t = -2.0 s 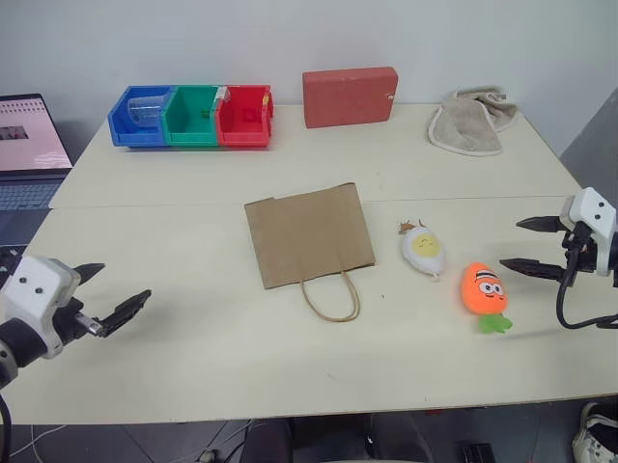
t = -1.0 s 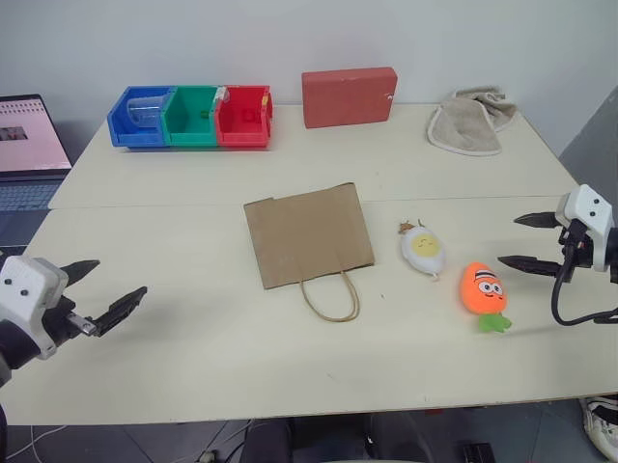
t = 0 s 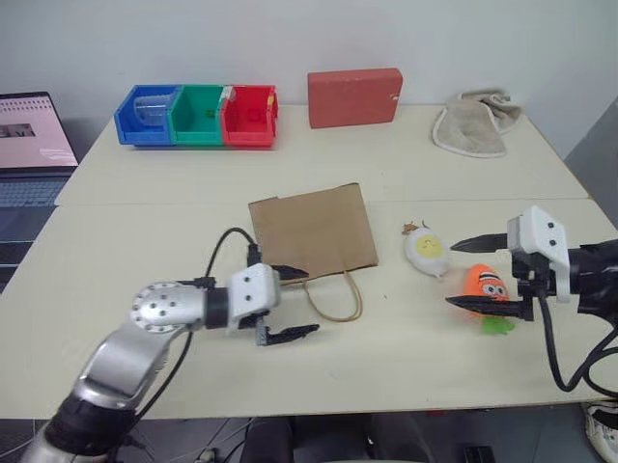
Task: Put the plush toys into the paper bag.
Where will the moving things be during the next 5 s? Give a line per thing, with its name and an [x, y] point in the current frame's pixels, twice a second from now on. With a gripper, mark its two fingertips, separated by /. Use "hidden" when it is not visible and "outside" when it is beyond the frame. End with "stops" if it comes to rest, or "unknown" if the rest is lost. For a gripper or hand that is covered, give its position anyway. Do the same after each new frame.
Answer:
brown paper bag: [314, 236] [317, 236] [320, 236] [320, 234] [323, 227] [323, 223] [320, 211] [316, 210] [310, 215] [304, 213] [302, 203]
left gripper: [308, 275]/[319, 327] [330, 285]/[336, 322] [343, 308]/[344, 313] [340, 270]/[345, 277] [345, 231]/[348, 235] [344, 202]/[347, 205] [331, 132]/[335, 137] [327, 122]/[329, 126] [331, 150]/[334, 155] [326, 140]/[329, 145] [317, 87]/[321, 94]
right gripper: [450, 248]/[445, 299] [443, 264]/[438, 318] [440, 277]/[435, 330] [415, 279]/[410, 308] [348, 264]/[345, 268] [335, 256]/[328, 259] [333, 255]/[326, 259] [334, 251]/[325, 258] [344, 230]/[323, 250] [337, 207]/[314, 243] [337, 226]/[314, 241]

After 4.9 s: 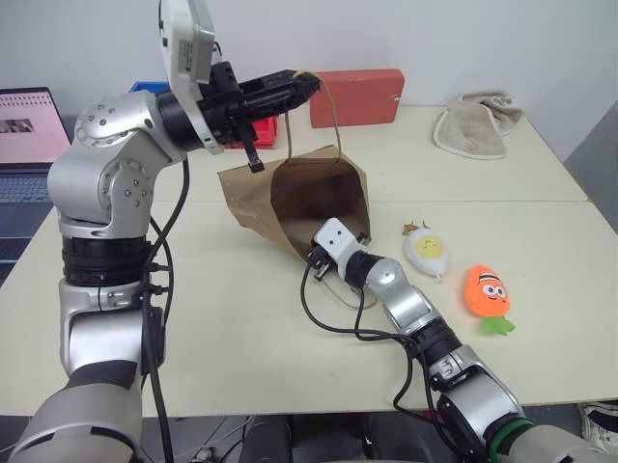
brown paper bag: [300, 202] [308, 208] [315, 214] [318, 218] stops
white fried egg plush toy: [427, 252] [430, 252] [433, 252] [429, 252] [428, 250] [396, 262] [341, 246] [325, 238] [319, 235] stops
left gripper: [315, 77]/[319, 84] [325, 126]/[329, 132] [336, 176]/[339, 180] [339, 203]/[343, 207] [338, 205]/[341, 210] [333, 194]/[335, 199] [334, 190]/[336, 194] [334, 187]/[337, 192] [335, 185]/[338, 190] [337, 183]/[340, 188] [341, 198]/[344, 203]
right gripper: [337, 224]/[312, 240] [337, 233]/[323, 243] [337, 243]/[334, 246] [430, 246]/[418, 280] [439, 250]/[432, 270] [411, 263]/[414, 273] [354, 247]/[358, 256] [339, 238]/[342, 261] [336, 233]/[336, 274] [346, 232]/[347, 288] [489, 269]/[479, 313]

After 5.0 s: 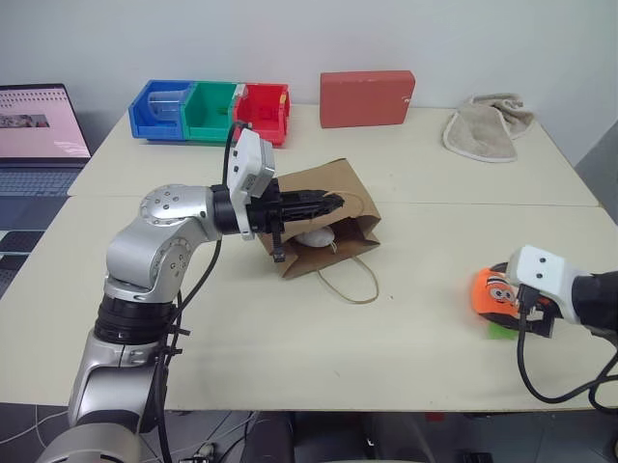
brown paper bag: [320, 217] [318, 217] [317, 216] [316, 217] [314, 218] [315, 218] [317, 217] [318, 217] [315, 215] [337, 199] [343, 211]
white fried egg plush toy: [314, 234] [312, 234] [313, 234] [312, 234] [310, 235] [310, 235] [312, 234] [312, 233] [310, 231] [329, 219] hidden
orange carrot plush toy: [496, 300] [484, 282] [389, 266] [340, 234] [330, 224] [334, 222] [341, 220] [343, 220] [342, 218] [371, 191] hidden
left gripper: [341, 198]/[344, 203] [339, 196]/[343, 201] [338, 184]/[341, 188] [339, 179]/[342, 184] [339, 179]/[342, 184] [340, 178]/[343, 183] [342, 177]/[345, 182] [343, 176]/[346, 181] [336, 172]/[339, 177] [335, 127]/[339, 132] [349, 127]/[352, 133]
right gripper: [489, 269]/[479, 313] [486, 269]/[482, 290] [393, 259]/[395, 272] [336, 226]/[338, 240] [325, 217]/[326, 232] [346, 222]/[341, 253] [377, 237]/[369, 278] [373, 259]/[360, 286] [368, 264]/[363, 272] [403, 193]/[399, 197] [409, 183]/[406, 187]

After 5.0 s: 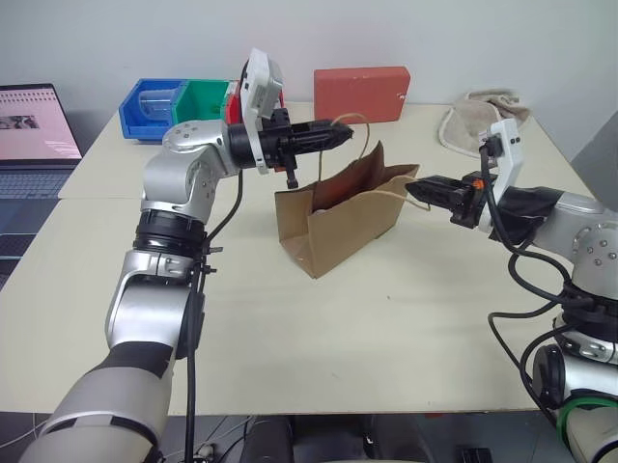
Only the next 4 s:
brown paper bag: [343, 211] [341, 208] [344, 208] [347, 208] [350, 209] [353, 211] [356, 214] [377, 232] [397, 251]
left gripper: [349, 127]/[352, 133] [279, 128]/[300, 169] [283, 158]/[303, 195] [286, 187]/[305, 222] [301, 199]/[324, 231] [314, 203]/[333, 222] [321, 207]/[329, 214] [338, 217]/[342, 221] [348, 231]/[351, 236]
right gripper: [409, 183]/[406, 187] [466, 121]/[436, 144] [440, 162]/[422, 198] [414, 203]/[407, 253] [404, 218]/[401, 273] [406, 210]/[398, 265] [413, 191]/[395, 244] [457, 199]/[435, 251] [500, 211]/[475, 262]

